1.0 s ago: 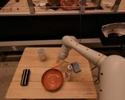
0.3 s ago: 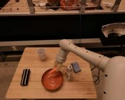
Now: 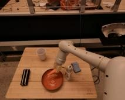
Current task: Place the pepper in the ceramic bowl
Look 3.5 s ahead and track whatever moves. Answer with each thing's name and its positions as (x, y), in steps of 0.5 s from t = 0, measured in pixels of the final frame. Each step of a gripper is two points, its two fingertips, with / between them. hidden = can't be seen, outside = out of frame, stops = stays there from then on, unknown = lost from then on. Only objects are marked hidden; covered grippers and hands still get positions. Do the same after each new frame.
robot's right gripper: (55, 71)/(54, 71) (54, 72)/(54, 71) (55, 74)/(53, 70) (55, 74)/(52, 70) (54, 73)/(53, 70) (54, 73)/(53, 70) (54, 74)/(52, 69) (54, 74)/(52, 69)

